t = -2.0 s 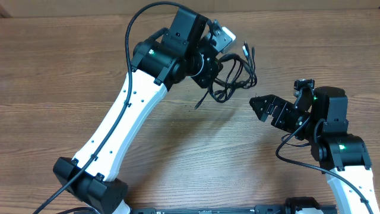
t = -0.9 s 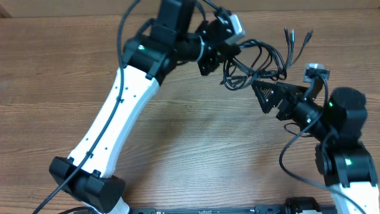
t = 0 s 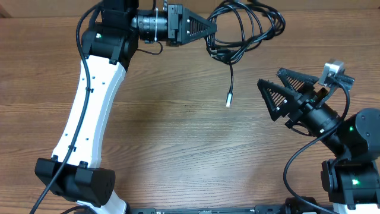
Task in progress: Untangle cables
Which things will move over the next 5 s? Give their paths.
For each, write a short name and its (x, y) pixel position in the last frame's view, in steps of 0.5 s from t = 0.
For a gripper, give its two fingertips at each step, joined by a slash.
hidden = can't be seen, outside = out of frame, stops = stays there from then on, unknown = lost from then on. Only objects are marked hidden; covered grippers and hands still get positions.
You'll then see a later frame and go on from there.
tangled black cables: (244, 34) (252, 40) (263, 44) (270, 50) (269, 50) (267, 51) (264, 53) (257, 48) (249, 42) (235, 37) (217, 42)
robot's left gripper: (215, 28)/(215, 28) (226, 34)/(226, 34) (233, 35)/(234, 35) (244, 42)/(244, 42) (244, 41)/(244, 41) (240, 39)/(240, 39) (240, 40)/(240, 40) (235, 39)/(235, 39) (216, 29)/(216, 29) (208, 26)/(208, 26) (193, 32)/(193, 32)
robot's right gripper: (262, 81)/(279, 71) (266, 67)/(270, 64) (263, 66)/(264, 66) (263, 66)/(263, 66) (262, 66)/(263, 66) (261, 67)/(261, 67) (260, 66)/(260, 66) (260, 63)/(267, 69) (254, 71)/(265, 78) (252, 74)/(262, 80) (249, 78)/(261, 80)

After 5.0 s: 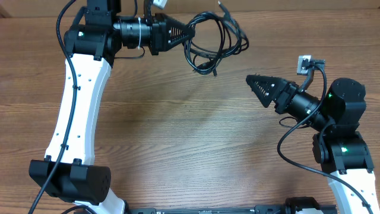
tangled black cables: (216, 43) (199, 76) (191, 93) (199, 96) (207, 100) (210, 95) (211, 100) (211, 104) (212, 111) stops
robot's left gripper: (193, 33)/(193, 33) (183, 65)/(184, 65) (177, 80)/(177, 80) (191, 84)/(191, 84) (198, 85)/(198, 85) (206, 85)/(206, 85) (206, 87)/(206, 88) (208, 89)/(208, 90) (215, 92)/(215, 92) (215, 91)/(215, 91) (204, 81)/(209, 99)
robot's right gripper: (249, 79)/(260, 80) (241, 94)/(253, 82) (238, 103)/(251, 88) (221, 114)/(231, 98) (218, 114)/(227, 99) (218, 110)/(228, 97) (219, 107)/(231, 95) (220, 105)/(233, 93) (226, 100)/(230, 96) (227, 98)/(227, 98) (226, 98)/(226, 98)

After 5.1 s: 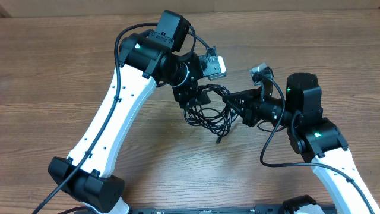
tangled black cables: (211, 111) (211, 108) (216, 102) (217, 102) (218, 103) (217, 104) (209, 106) (203, 102) (198, 95) (194, 88) (194, 80)
robot's left gripper: (201, 76)/(208, 103) (192, 74)/(202, 104) (193, 76)/(205, 105) (185, 66)/(200, 94) (183, 64)/(200, 91) (183, 64)/(201, 90) (184, 63)/(201, 89) (174, 59)/(193, 84) (161, 55)/(181, 78) (149, 53)/(172, 73) (144, 51)/(169, 70)
robot's right gripper: (226, 97)/(226, 97) (225, 94)/(225, 94) (227, 85)/(227, 85) (228, 86)/(228, 86) (226, 87)/(226, 87) (228, 88)/(228, 88) (229, 88)/(229, 88) (232, 89)/(232, 89) (236, 90)/(236, 90) (237, 87)/(237, 87) (245, 68)/(245, 68)

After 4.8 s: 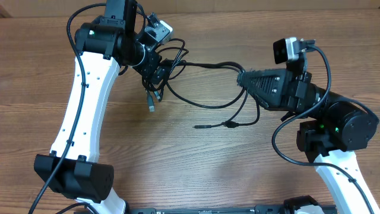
tangled black cables: (194, 83) (194, 74) (188, 76) (184, 73) (180, 70) (190, 68) (200, 73) (193, 82) (180, 95) (170, 105) (166, 110)
robot's left gripper: (144, 53)/(168, 71) (142, 50)/(167, 69) (129, 48)/(156, 65) (122, 49)/(150, 65) (134, 45)/(162, 51) (177, 45)/(194, 46) (180, 46)/(208, 47) (169, 50)/(199, 51) (134, 61)/(165, 70) (96, 69)/(129, 81) (94, 80)/(123, 99)
robot's right gripper: (242, 75)/(242, 75) (255, 55)/(255, 55) (311, 23)/(311, 23) (288, 34)/(286, 35) (259, 75)/(259, 77) (236, 92)/(238, 92) (219, 99)/(222, 97) (220, 98)/(223, 96) (222, 98)/(226, 98) stops

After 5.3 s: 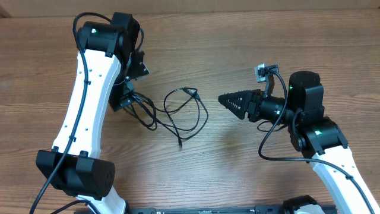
tangled black cables: (166, 113) (158, 111) stops
robot's left gripper: (100, 79)/(118, 107) (112, 71)/(115, 101) (157, 64)/(168, 91) (154, 88)/(176, 100) (152, 100)/(175, 113) (149, 99)/(173, 111) (146, 90)/(173, 100) (145, 99)/(173, 104) (145, 109)/(170, 111) (150, 115)/(164, 116) (154, 118)/(154, 118)

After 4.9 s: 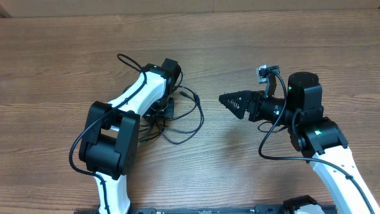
tangled black cables: (159, 115) (158, 94) (154, 70) (155, 82) (156, 89) (156, 89) (156, 89) (156, 89) (158, 89) (159, 90) (157, 92)
robot's left gripper: (155, 118)/(155, 118) (152, 87)/(153, 87) (152, 43)/(154, 43) (164, 41)/(169, 42) (147, 63)/(174, 66) (140, 93)/(166, 97) (142, 100)/(165, 104) (138, 97)/(162, 102) (145, 90)/(168, 102) (156, 96)/(162, 100) (158, 100)/(158, 100)
robot's right gripper: (221, 98)/(234, 97) (222, 98)/(234, 97) (220, 101)/(235, 97) (219, 104)/(235, 96) (220, 108)/(236, 101) (220, 108)/(237, 102) (221, 109)/(238, 103) stops

